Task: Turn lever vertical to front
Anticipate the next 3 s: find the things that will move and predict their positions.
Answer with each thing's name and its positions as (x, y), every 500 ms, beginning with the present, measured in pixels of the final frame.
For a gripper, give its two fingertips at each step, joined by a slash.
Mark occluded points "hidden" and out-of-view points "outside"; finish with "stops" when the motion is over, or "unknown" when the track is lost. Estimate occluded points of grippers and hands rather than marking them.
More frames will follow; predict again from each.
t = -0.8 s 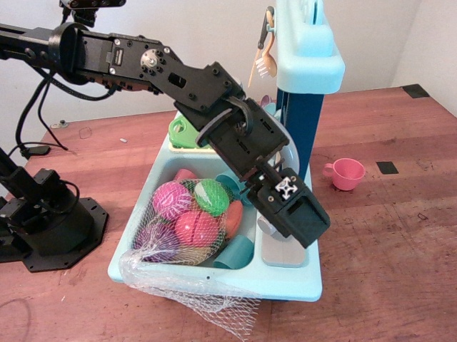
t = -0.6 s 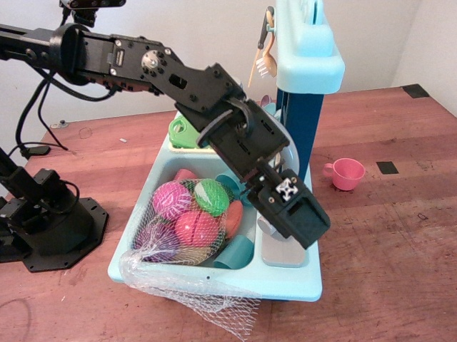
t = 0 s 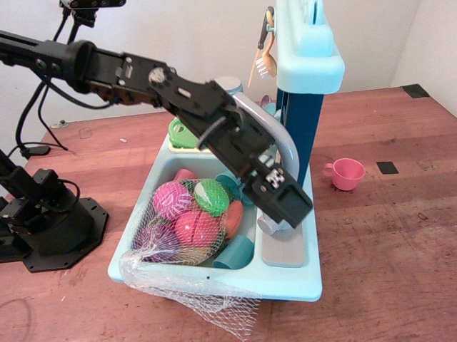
black robot gripper: (303, 217)/(298, 204) (291, 194)/(285, 183) (308, 211)/(302, 200) (299, 219)/(294, 207) (259, 208)/(256, 199) (257, 225)/(254, 215) (255, 236)/(252, 225)

